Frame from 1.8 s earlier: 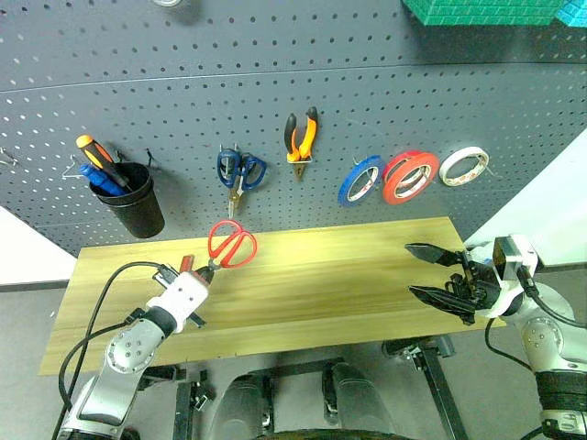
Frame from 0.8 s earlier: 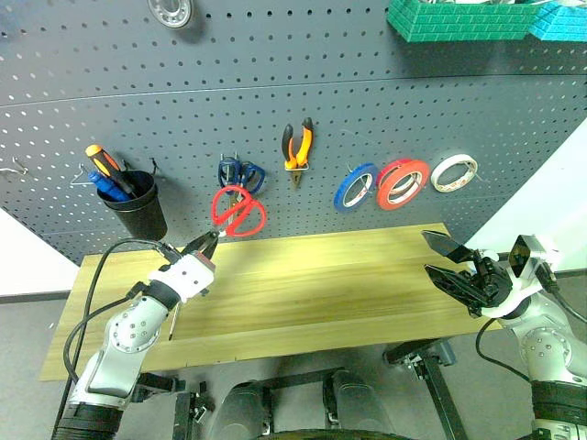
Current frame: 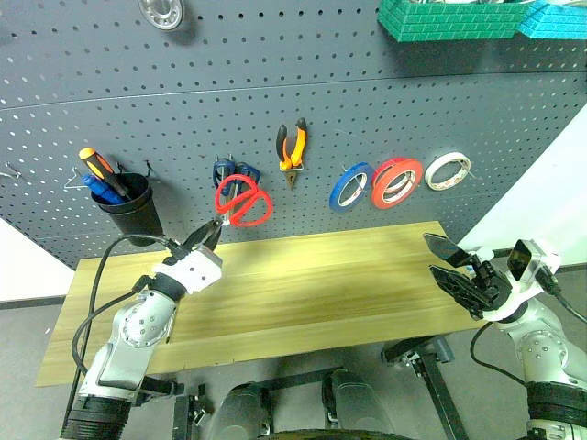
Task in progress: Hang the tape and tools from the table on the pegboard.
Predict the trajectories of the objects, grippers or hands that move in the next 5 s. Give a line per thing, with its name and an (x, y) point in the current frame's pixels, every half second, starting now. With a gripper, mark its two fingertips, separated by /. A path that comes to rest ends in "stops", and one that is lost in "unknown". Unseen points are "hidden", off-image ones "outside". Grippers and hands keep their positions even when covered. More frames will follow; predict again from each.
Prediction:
red-handled scissors: (239, 205) (234, 203) (237, 192) (235, 191) (233, 193) (234, 190) (232, 182) (230, 176) stops
red-handled screwdriver: (179, 295) (179, 295) (181, 295) (180, 296) (180, 296) (180, 291) (178, 284) (177, 280) (176, 280) (175, 280) (187, 278)
left gripper: (216, 219)/(222, 222) (213, 218)/(218, 221) (221, 209)/(227, 212) (211, 227)/(229, 237) (188, 253)/(221, 270) (145, 265)/(191, 271) (137, 268)/(184, 271) (141, 270)/(182, 273) (153, 272)/(182, 275) (165, 274)/(182, 277) (186, 274)/(197, 277)
right gripper: (423, 235)/(428, 267) (422, 238)/(427, 269) (420, 240)/(426, 270) (418, 241)/(424, 272) (413, 244)/(419, 276) (393, 256)/(398, 294) (395, 270)/(399, 311) (400, 278)/(406, 321) (406, 277)/(411, 320) (411, 276)/(415, 318) (405, 260)/(409, 299)

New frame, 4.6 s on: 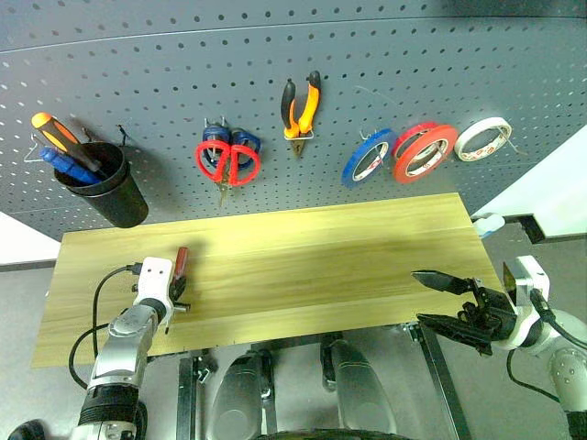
red-handled scissors: (227, 170) (230, 172) (234, 190) (235, 194) (236, 197) (237, 199) (236, 200) stops
red-handled screwdriver: (177, 280) (190, 277) (195, 254) (184, 220) (164, 168) (141, 131) (136, 142) (140, 174) (143, 193) stops
left gripper: (173, 275)/(185, 277) (189, 274)/(200, 278) (194, 251)/(204, 256) (181, 216)/(194, 221) (158, 164)/(175, 170) (133, 128)/(153, 134) (121, 137)/(148, 142) (114, 164)/(154, 168) (120, 173)/(168, 177) (176, 166)/(222, 181) (221, 212)/(255, 233)
right gripper: (411, 273)/(416, 315) (404, 256)/(407, 295) (397, 241)/(401, 278) (400, 230)/(403, 263) (401, 223)/(403, 253) (402, 221)/(403, 251) (404, 222)/(405, 252) (407, 224)/(408, 253) (409, 224)/(411, 253) (408, 222)/(411, 252) (388, 237)/(395, 270)

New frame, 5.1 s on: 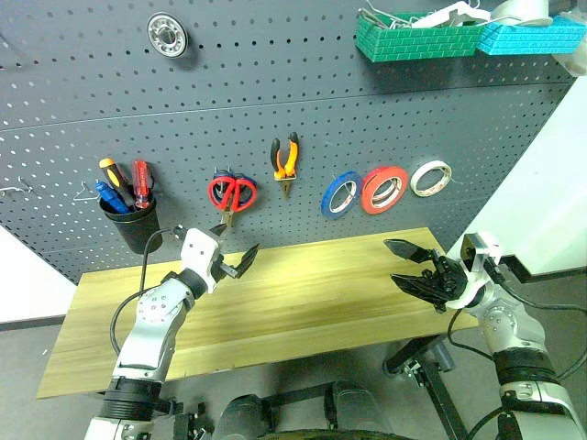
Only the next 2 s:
left gripper: (227, 224)/(259, 244) (208, 246)/(243, 258) (200, 256)/(236, 266) (191, 267)/(228, 273) (185, 271)/(223, 275)
right gripper: (383, 241)/(391, 275) (371, 243)/(362, 261) (385, 249)/(365, 262) (399, 254)/(369, 263) (404, 258)/(367, 264)

